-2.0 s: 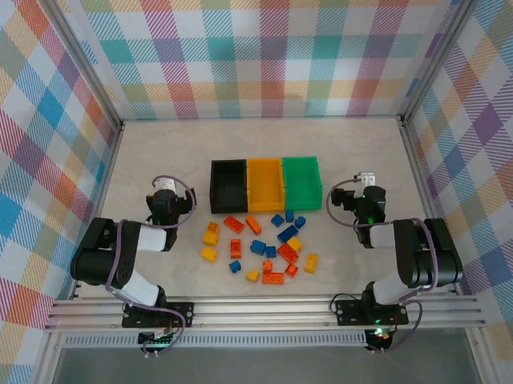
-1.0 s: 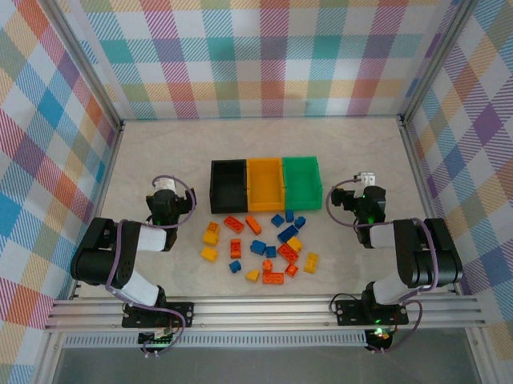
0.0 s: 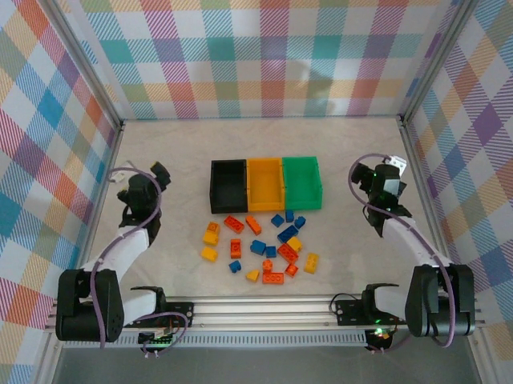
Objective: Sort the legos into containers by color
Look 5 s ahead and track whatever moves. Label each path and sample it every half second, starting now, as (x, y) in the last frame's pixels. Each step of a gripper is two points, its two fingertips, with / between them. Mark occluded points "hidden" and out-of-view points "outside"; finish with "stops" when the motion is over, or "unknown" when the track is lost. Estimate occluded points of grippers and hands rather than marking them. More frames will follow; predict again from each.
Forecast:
yellow square brick: (294, 244) (294, 244) (294, 244) (294, 244) hidden hidden hidden hidden (294, 183) stops
robot's left gripper: (130, 185)/(153, 166) (135, 190)/(149, 168) (166, 173)/(183, 154) (201, 210)/(220, 196) (200, 216)/(218, 202) (200, 217)/(218, 203) (199, 217)/(217, 203) (197, 221)/(216, 206) (199, 219)/(218, 207) (250, 245)/(272, 251) (261, 258)/(278, 267)
robot's right gripper: (363, 167)/(390, 179) (366, 177)/(382, 197) (324, 189)/(344, 199) (288, 240)/(307, 236) (291, 243)/(305, 239) (295, 240)/(306, 237) (302, 226)/(310, 225) (300, 176)/(308, 176) (292, 171)/(311, 172) (300, 194)/(320, 195) (302, 197)/(323, 198)

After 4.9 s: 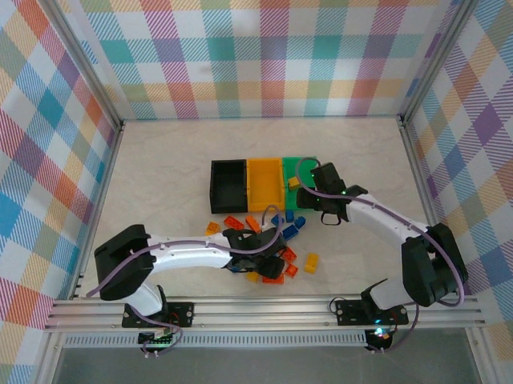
robot's left gripper: (258, 259)/(276, 267) (262, 258)/(273, 264) (263, 250)/(270, 254) (223, 178)/(230, 177) (226, 172)/(234, 172) (220, 173)/(242, 170) (220, 203)/(247, 199) (216, 210)/(243, 204) (216, 212)/(242, 206) (212, 212)/(238, 207) (202, 220)/(229, 214)
robot's right gripper: (302, 198)/(323, 199) (304, 198)/(325, 199) (304, 198)/(325, 199) (304, 198)/(325, 200) (304, 200)/(325, 202) (303, 208)/(323, 210) (295, 221)/(314, 223) (296, 216)/(312, 220) (304, 223)/(314, 225) (302, 213)/(308, 213) (265, 184)/(270, 183)

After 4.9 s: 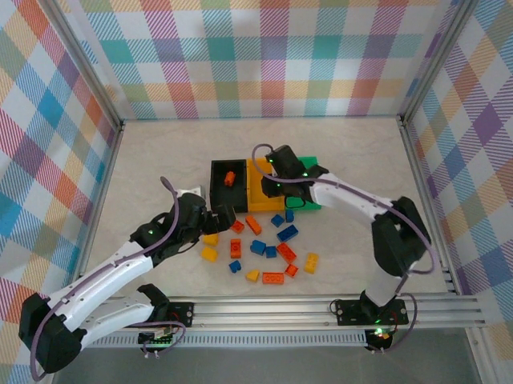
yellow square brick: (211, 238) (211, 238) hidden hidden hidden hidden hidden hidden (302, 188) stops
robot's left gripper: (203, 218)/(230, 212) (200, 223)/(227, 217) (200, 237)/(223, 235) (203, 235)/(221, 235) (206, 237)/(221, 237) (219, 230)/(228, 230) (286, 181)/(294, 181) (290, 175)/(307, 176) (268, 175)/(295, 175) (231, 209)/(259, 209) (220, 214)/(247, 213)
robot's right gripper: (267, 185)/(273, 184) (259, 178)/(277, 175) (275, 197)/(295, 195) (281, 194)/(301, 193) (284, 196)/(304, 195) (289, 197)/(309, 198) (304, 210)/(325, 213) (306, 211)/(327, 214) (307, 226)/(326, 230) (305, 258)/(324, 262) (305, 262)/(319, 264)

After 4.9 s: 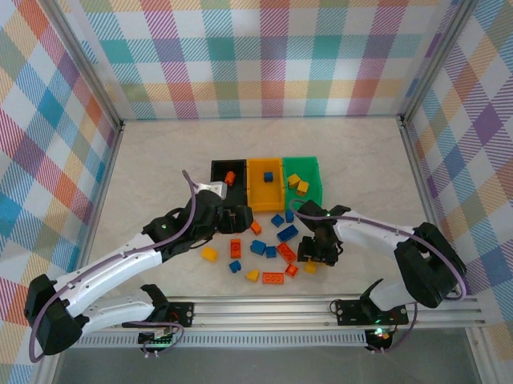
long yellow brick: (311, 262) hidden hidden hidden hidden (303, 176) stops
small blue brick: (235, 266) (235, 266) (235, 266) (235, 266) (235, 266) hidden hidden hidden hidden hidden (224, 246)
robot's left gripper: (221, 213)/(248, 212) (217, 215)/(244, 214) (205, 226)/(232, 223) (200, 229)/(228, 225) (220, 251)/(244, 256) (226, 261)/(243, 266) (233, 263)/(242, 265) (240, 236)/(247, 237) (259, 180)/(265, 180) (241, 204)/(264, 205) (218, 234)/(240, 237)
robot's right gripper: (304, 261)/(320, 264) (307, 252)/(315, 252) (299, 184)/(307, 185) (293, 172)/(311, 173) (295, 182)/(314, 184) (297, 188)/(316, 190) (297, 188)/(317, 191) (300, 191)/(319, 194) (301, 196)/(320, 200) (299, 199)/(318, 202) (300, 206)/(319, 210)

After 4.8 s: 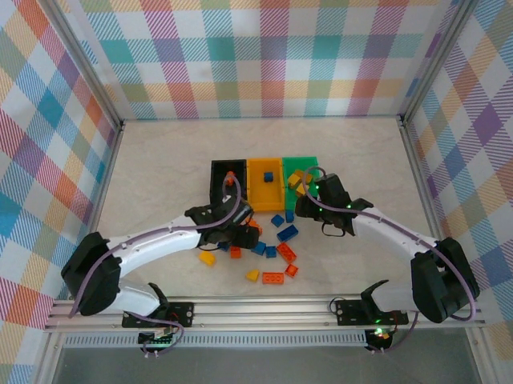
small blue brick: (224, 246) hidden hidden hidden hidden hidden hidden (267, 191) hidden (269, 190) (269, 190)
robot's left gripper: (228, 233)/(252, 237) (208, 237)/(227, 239) (210, 243)/(229, 244) (205, 243)/(222, 244) (211, 243)/(221, 244) (232, 229)/(240, 230) (264, 186)/(272, 186) (259, 183)/(280, 184) (230, 206)/(257, 204) (208, 224)/(235, 220) (197, 228)/(225, 222)
robot's right gripper: (300, 206)/(319, 210) (300, 206)/(319, 209) (301, 206)/(319, 209) (301, 206)/(319, 210) (301, 206)/(319, 210) (301, 206)/(320, 209) (302, 205)/(320, 209) (301, 207)/(320, 211) (280, 247)/(300, 243) (286, 254)/(297, 251) (272, 232)/(280, 229)

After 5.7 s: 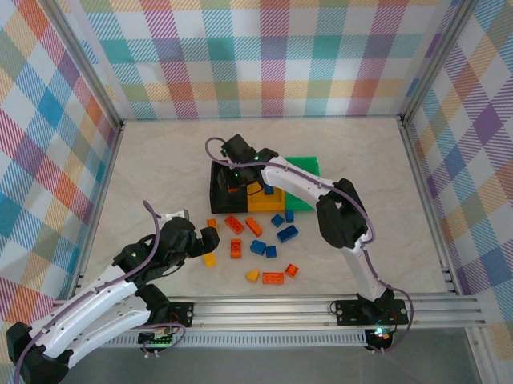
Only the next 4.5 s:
yellow sloped brick: (252, 275) (252, 275) hidden hidden hidden hidden hidden hidden hidden (306, 186)
robot's left gripper: (185, 242)/(212, 234) (187, 245)/(214, 237) (181, 235)/(209, 227) (179, 234)/(207, 226) (179, 235)/(207, 226) (181, 235)/(209, 227) (183, 236)/(211, 228) (185, 237)/(212, 229) (220, 242)/(244, 244) (225, 249)/(241, 252)
robot's right gripper: (224, 183)/(236, 179) (229, 184)/(248, 179) (240, 244)/(257, 233) (245, 279)/(258, 264) (248, 281)/(257, 270) (253, 250)/(260, 244) (297, 188)/(305, 189) (286, 181)/(305, 183) (291, 199)/(311, 200) (293, 199)/(314, 201)

